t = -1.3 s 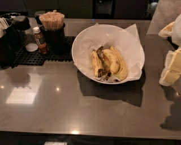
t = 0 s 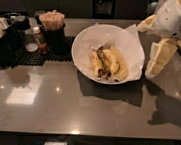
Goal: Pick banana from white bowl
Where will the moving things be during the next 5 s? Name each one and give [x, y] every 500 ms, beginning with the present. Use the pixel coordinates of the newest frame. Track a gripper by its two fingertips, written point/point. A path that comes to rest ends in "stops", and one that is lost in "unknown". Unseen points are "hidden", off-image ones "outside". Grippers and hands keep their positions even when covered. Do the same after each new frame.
white gripper with padded yellow fingers: [138, 29]/[149, 76] [125, 30]/[141, 72] [113, 34]/[133, 71] [104, 41]/[127, 74] [101, 44]/[123, 77] [100, 45]/[120, 79] [99, 48]/[119, 80] [99, 50]/[119, 81] [101, 53]/[111, 81] [102, 56]/[105, 76] [99, 58]/[102, 71]

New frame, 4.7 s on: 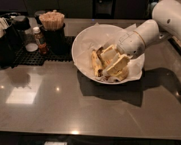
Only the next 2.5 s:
banana with dark stem: [104, 62] [104, 59] [100, 54] [97, 49] [96, 44] [100, 36]
white gripper with padded yellow fingers: [102, 57]/[104, 74] [98, 59]/[101, 69] [92, 56]/[96, 63] [88, 52]/[91, 57] [86, 46]/[88, 51] [90, 40]/[92, 47]

